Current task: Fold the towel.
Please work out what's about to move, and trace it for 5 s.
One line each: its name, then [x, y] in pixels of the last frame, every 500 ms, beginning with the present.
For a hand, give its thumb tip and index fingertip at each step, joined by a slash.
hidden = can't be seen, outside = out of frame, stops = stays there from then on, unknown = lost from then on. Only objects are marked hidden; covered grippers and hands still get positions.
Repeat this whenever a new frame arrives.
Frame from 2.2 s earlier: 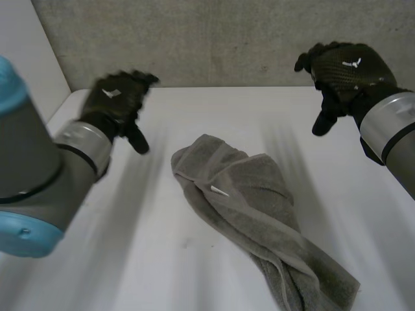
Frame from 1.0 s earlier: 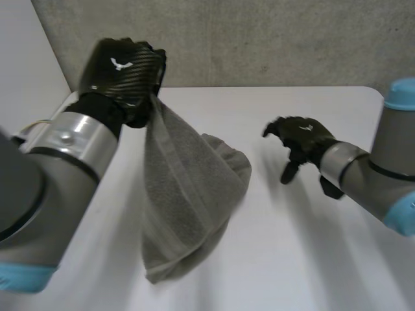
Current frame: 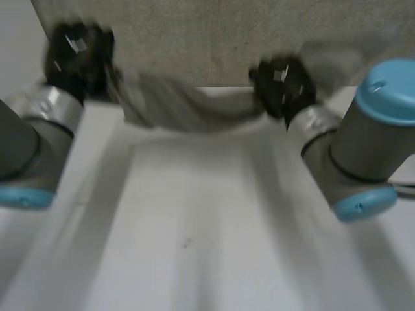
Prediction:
gray towel: [217, 98] [230, 193] [225, 196] [227, 196] [227, 194] [211, 193] [209, 184] [206, 174] [204, 165] [206, 167] [205, 169]
left robot hand: [107, 81]/[112, 58] [117, 201]/[148, 147] [150, 178]/[174, 130] [149, 187]/[165, 168] [143, 167]/[158, 149] [134, 163]/[148, 143] [130, 187]/[151, 154] [125, 212]/[154, 166] [121, 236]/[157, 178] [113, 190]/[132, 150] [108, 202]/[121, 183]
right robot hand: [270, 111]/[258, 96] [284, 243]/[252, 196] [311, 218]/[284, 169] [323, 201]/[296, 157] [300, 194]/[268, 158] [274, 179]/[262, 170] [283, 187]/[271, 176] [292, 194]/[280, 182] [302, 201]/[289, 188] [305, 207]/[292, 194] [306, 207]/[293, 194]

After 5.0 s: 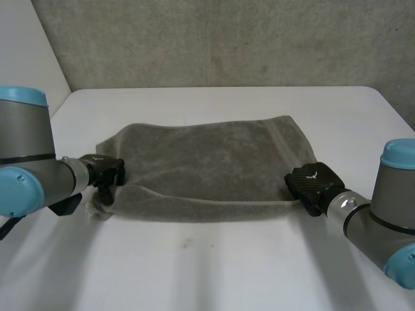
gray towel: [205, 169] [205, 169] [205, 169] [207, 158] [217, 104] [216, 123] [215, 141] [216, 147] [220, 143] [224, 145] [226, 176]
left robot hand: [108, 202]/[121, 183] [106, 201]/[120, 185] [115, 192]/[131, 167] [109, 176]/[120, 162] [52, 57]/[65, 35] [82, 104]/[93, 84] [111, 151]/[121, 134] [117, 169]/[126, 153] [107, 169]/[118, 152] [101, 169]/[113, 152] [112, 173]/[123, 156]
right robot hand: [306, 207]/[293, 194] [306, 207]/[293, 194] [316, 200]/[302, 187] [330, 175]/[316, 161] [403, 40]/[379, 19] [363, 100]/[344, 83] [322, 159]/[310, 146] [323, 171]/[312, 160] [351, 152]/[340, 141] [368, 140]/[358, 129] [346, 154]/[335, 141]

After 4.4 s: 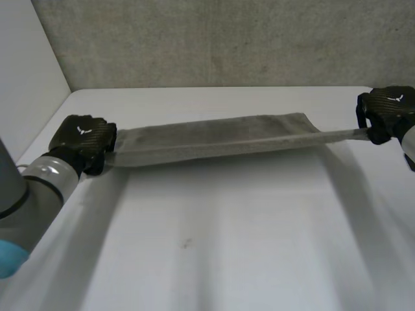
gray towel: [224, 139] [226, 170] [225, 185] [222, 179] [234, 181] [262, 184] [265, 187] [236, 190] [227, 192] [226, 193] [215, 193]
left robot hand: [99, 168]/[111, 152] [110, 172]/[121, 156] [122, 171]/[135, 144] [124, 165]/[139, 113] [112, 166]/[126, 103] [110, 176]/[121, 111] [109, 182]/[118, 117] [109, 180]/[118, 115] [120, 172]/[130, 108] [164, 189]/[179, 129] [155, 191]/[166, 129]
right robot hand: [373, 137]/[362, 126] [351, 152]/[339, 139] [331, 154]/[320, 135] [335, 164]/[319, 130] [354, 192]/[332, 149] outside outside [193, 174]/[176, 156] [189, 200]/[164, 171] [277, 204]/[255, 162] [247, 204]/[231, 180]

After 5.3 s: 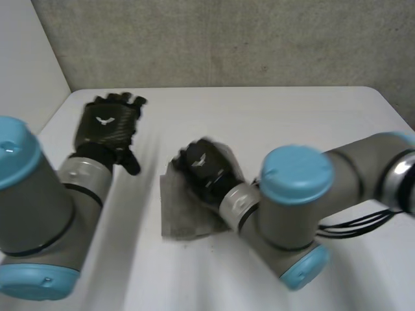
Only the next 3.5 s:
gray towel: [204, 192] [201, 196] [198, 196] [192, 200] [195, 199] [195, 199] hidden hidden
left robot hand: [135, 171]/[144, 101] [164, 167]/[176, 102] [190, 211]/[200, 154] [171, 207]/[178, 149] [150, 144]/[156, 68] [111, 110]/[111, 21] [105, 105]/[105, 13] [106, 106]/[106, 14]
right robot hand: [192, 183]/[177, 165] [255, 181]/[235, 129] [249, 196]/[228, 149] [231, 193]/[212, 147] [261, 125]/[243, 63] [310, 110]/[299, 41] [317, 110]/[306, 39] [314, 112]/[303, 41]

